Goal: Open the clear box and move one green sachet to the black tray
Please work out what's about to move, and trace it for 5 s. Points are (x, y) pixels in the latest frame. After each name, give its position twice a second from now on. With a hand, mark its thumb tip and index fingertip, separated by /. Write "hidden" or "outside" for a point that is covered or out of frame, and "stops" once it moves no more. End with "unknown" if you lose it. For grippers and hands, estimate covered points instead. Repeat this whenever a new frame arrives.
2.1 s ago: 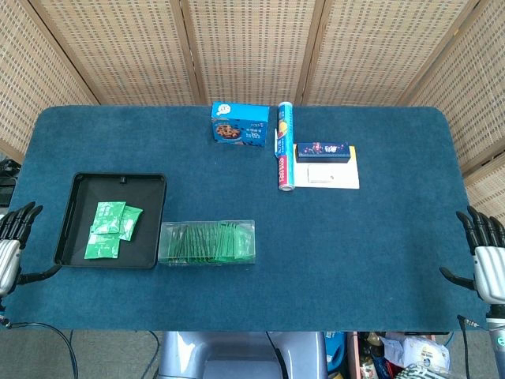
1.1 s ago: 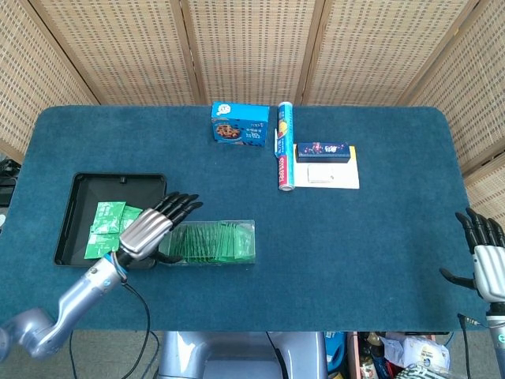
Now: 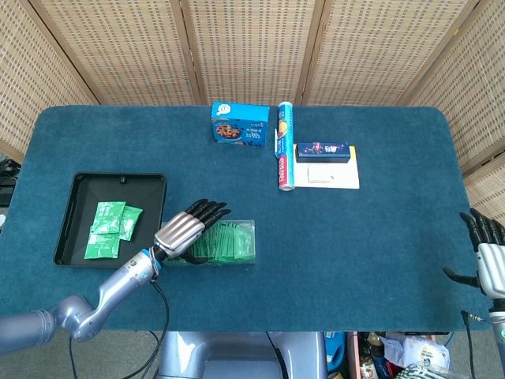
clear plastic box with hinged lid: (207, 242) (207, 241) (207, 238) (207, 237) (207, 239) (207, 239) (207, 238) (206, 236) (206, 231) stops
left robot hand: (208, 259)/(230, 211) (200, 247)/(223, 208) (191, 226)/(209, 197) (185, 217)/(199, 197) (180, 221)/(193, 207) (177, 219)/(192, 208) (175, 219)/(187, 210) (171, 217)/(184, 210) (167, 213)/(183, 207) (162, 209)/(170, 186) (161, 201)/(168, 177)
right robot hand: (443, 269)/(460, 213) (442, 269)/(458, 213) (441, 269)/(456, 214) (440, 269)/(454, 214) (438, 270)/(453, 215) stops

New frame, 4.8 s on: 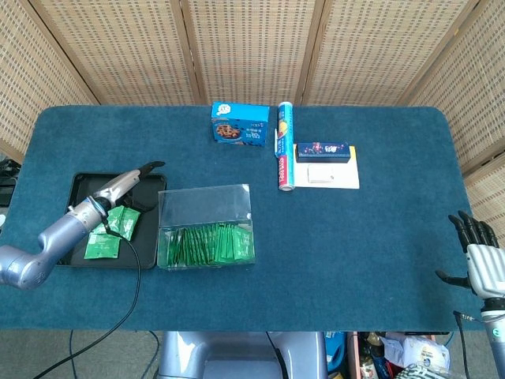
green sachet: (235, 242) (235, 242) (235, 242) (235, 242) (235, 242) (235, 242) (235, 242) (236, 243) (239, 244) (240, 243) (212, 219)
left robot hand: (156, 205)/(162, 178) (167, 194)/(178, 177) (214, 218)/(222, 212) (226, 234)/(234, 229) (228, 236)/(236, 232) (231, 236)/(238, 232) (232, 235)/(240, 232) (233, 237)/(238, 234) (232, 238)/(236, 234) (234, 234)/(238, 231) (196, 213)/(200, 208)
right robot hand: (436, 271)/(448, 216) (436, 271)/(450, 216) (439, 270)/(453, 215) (440, 270)/(455, 215) (442, 270)/(457, 215) (442, 270)/(457, 215) (443, 269)/(458, 215) (443, 269)/(458, 215) (442, 269)/(457, 215) (441, 270)/(456, 215) (438, 270)/(451, 216)

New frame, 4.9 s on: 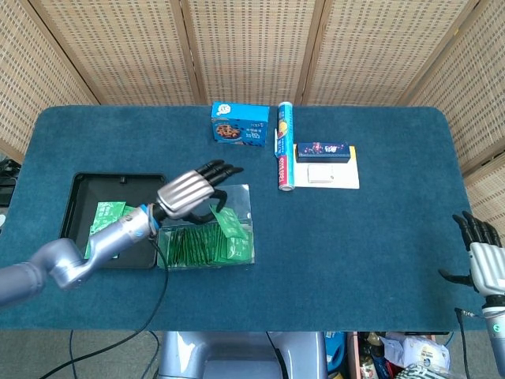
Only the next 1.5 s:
green sachet: (229, 223) (147, 205) (114, 219) (124, 240)
left robot hand: (214, 216)/(218, 211) (127, 204)/(130, 197) (93, 224)/(100, 190) (70, 235)/(58, 180)
right robot hand: (439, 270)/(453, 216) (433, 271)/(446, 216) (431, 272)/(442, 217) (429, 272)/(440, 216)

